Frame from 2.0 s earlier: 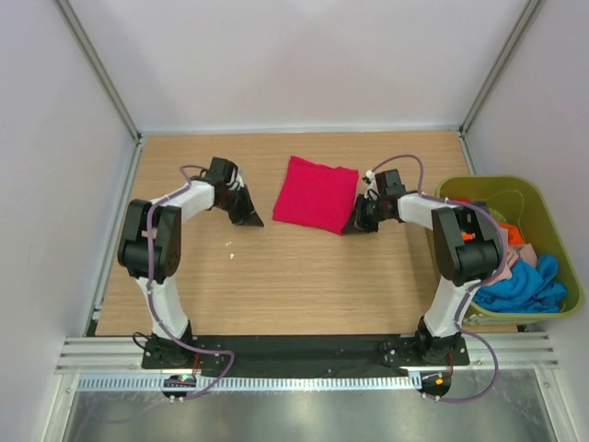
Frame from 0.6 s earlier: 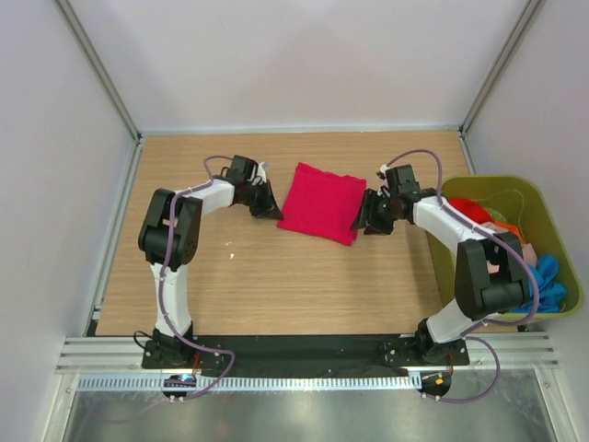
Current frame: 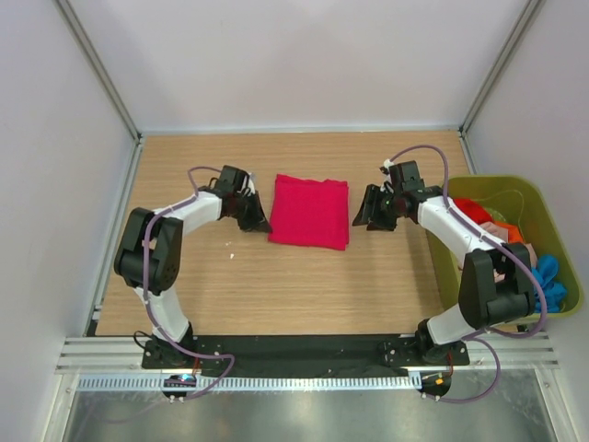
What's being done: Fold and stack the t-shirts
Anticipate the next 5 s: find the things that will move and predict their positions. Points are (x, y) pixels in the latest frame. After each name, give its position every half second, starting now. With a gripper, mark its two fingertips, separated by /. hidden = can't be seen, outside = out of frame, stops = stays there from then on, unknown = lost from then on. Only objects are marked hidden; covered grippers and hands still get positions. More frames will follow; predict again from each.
folded red t-shirt: (309, 212) (302, 220) (302, 220) (302, 220) (302, 220) (301, 219) (297, 213) (292, 191) (298, 190) stops
robot's left gripper: (272, 230)/(272, 230) (261, 209)/(270, 206) (261, 203)/(268, 201) (264, 203)/(270, 202) (264, 200)/(270, 199) (268, 198)/(268, 198) (265, 183)/(265, 183) (271, 158)/(275, 157) (253, 150)/(264, 147) (255, 173)/(265, 171) (256, 191)/(266, 190)
robot's right gripper: (354, 224)/(367, 228) (339, 202)/(354, 206) (329, 198)/(343, 199) (329, 197)/(335, 197) (328, 194)/(334, 194) (330, 194)/(330, 194) (331, 186)/(331, 186) (333, 179)/(335, 179) (334, 173)/(348, 177) (338, 177)/(341, 178) (335, 172)/(347, 177)

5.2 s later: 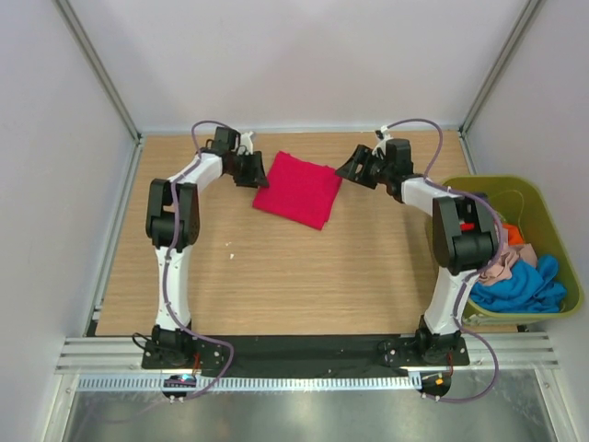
folded red t-shirt: (298, 190) (298, 190) (241, 184) (187, 178) (176, 176) (176, 176) (175, 173) (174, 170) stops
robot's left gripper: (259, 186)/(269, 185) (267, 183)/(267, 183) (218, 177)/(218, 177) (146, 172)/(146, 172) (135, 181)/(143, 177) (176, 186)/(176, 186) (189, 211)/(189, 211) (191, 193)/(191, 193) (208, 188)/(210, 187) (248, 213)/(271, 215) (247, 210)/(269, 214)
robot's right gripper: (335, 174)/(350, 179) (332, 184)/(347, 188) (334, 195)/(349, 199) (335, 198)/(350, 204) (334, 198)/(351, 204) (338, 199)/(356, 205) (339, 201)/(357, 207) (339, 201)/(357, 207) (342, 203)/(364, 208) (358, 206)/(383, 211) (367, 210)/(394, 215)

